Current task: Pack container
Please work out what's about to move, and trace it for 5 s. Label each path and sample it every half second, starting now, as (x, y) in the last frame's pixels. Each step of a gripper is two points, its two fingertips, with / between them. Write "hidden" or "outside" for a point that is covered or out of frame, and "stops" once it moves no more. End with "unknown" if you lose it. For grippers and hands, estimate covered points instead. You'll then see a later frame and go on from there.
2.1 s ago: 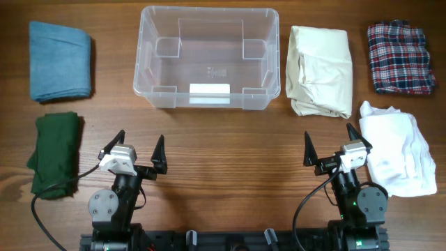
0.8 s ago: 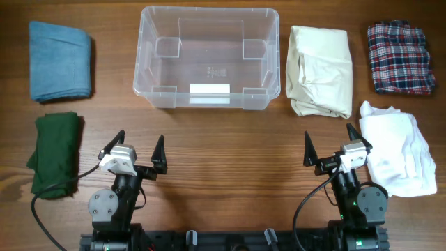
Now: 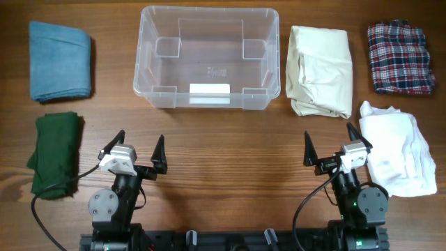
cream folded cloth: (319, 71) (319, 71) (319, 71) (319, 71) (319, 71) (319, 71) (319, 71) (316, 71) (308, 70) (302, 70) (311, 65)
robot's right gripper: (307, 132)/(345, 124) (325, 110)/(372, 99) (314, 44)/(354, 22) (344, 51)/(375, 50) (337, 69)/(362, 71) (339, 81)/(360, 86) (332, 79)/(347, 85) (330, 76)/(339, 81) (315, 76)/(323, 78) (315, 81)/(315, 81) (327, 70)/(328, 71)

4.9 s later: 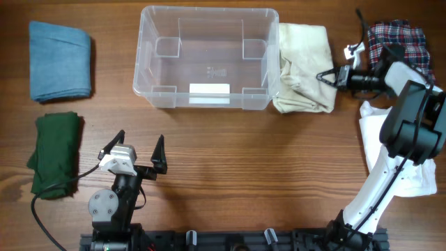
cream folded cloth: (305, 68) (328, 57) (341, 47) (335, 35) (305, 30) (258, 30) (211, 29) (207, 38) (212, 42) (213, 46) (214, 52)
robot's right gripper: (320, 75)/(321, 76) (348, 55)/(350, 55) (347, 40)/(349, 40) (338, 28)/(341, 27) (287, 18)/(289, 15) (244, 33)/(244, 30) (227, 4)/(228, 0) (226, 18)/(227, 15) (232, 20)/(233, 17) (233, 25)/(234, 22) (232, 32)/(233, 29)

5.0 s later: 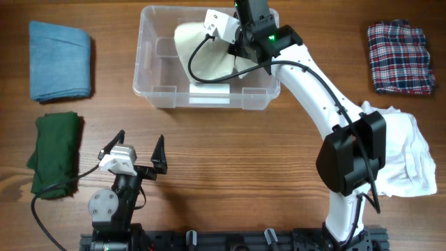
cream folded cloth: (214, 52) (215, 63) (211, 61) (210, 62) (213, 66) (218, 66) (217, 69) (214, 66) (215, 57) stops
robot's right gripper: (232, 32)/(233, 29) (230, 51)/(231, 49) (229, 46)/(231, 43) (229, 49)/(230, 46) (228, 56)/(230, 53) (234, 54)/(235, 52) (230, 55)/(231, 53) (226, 44)/(226, 41) (231, 41)/(232, 39) (228, 43)/(233, 29) (229, 40)/(233, 27)

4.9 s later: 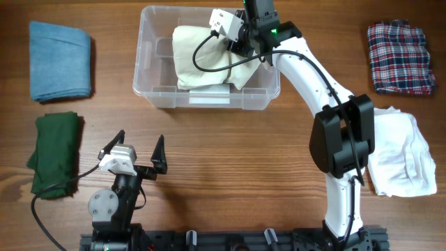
cream folded cloth: (213, 58) (213, 59) (210, 47) (211, 57) (212, 63) (213, 64) (213, 64) (213, 64) (213, 64) (213, 67) (214, 71)
robot's right gripper: (228, 42)/(233, 24) (229, 37)/(229, 36) (228, 17)/(228, 17) (228, 42)/(228, 41) (218, 57)/(223, 20) (213, 11)/(213, 11) (217, 30)/(217, 30) (218, 55)/(218, 55) (214, 38)/(214, 38) (220, 52)/(220, 51) (225, 88)/(225, 88)

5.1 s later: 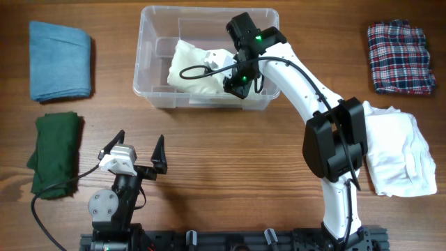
cream folded cloth: (215, 71) (217, 71) (218, 70) (218, 70) (218, 70) (218, 70) (218, 70) (218, 70) (219, 70) (222, 69) (224, 71)
robot's right gripper: (227, 91)/(227, 91) (236, 89)/(236, 89) (246, 82)/(246, 82) (243, 80)/(243, 80) (227, 63)/(227, 63) (184, 76)/(184, 76) (154, 78)/(154, 78) (157, 84)/(157, 84) (176, 82)/(176, 82) (197, 80)/(197, 80) (207, 90)/(207, 90)

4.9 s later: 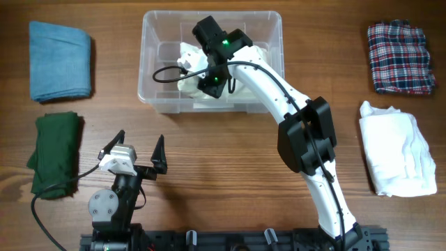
robot's right gripper: (206, 89)/(206, 89) (204, 85)/(204, 85) (207, 74)/(207, 74) (212, 89)/(212, 89) (212, 82)/(212, 82) (217, 77)/(218, 74) (214, 58)/(220, 49) outside outside/(428, 5) (436, 33)/outside (434, 56)/outside

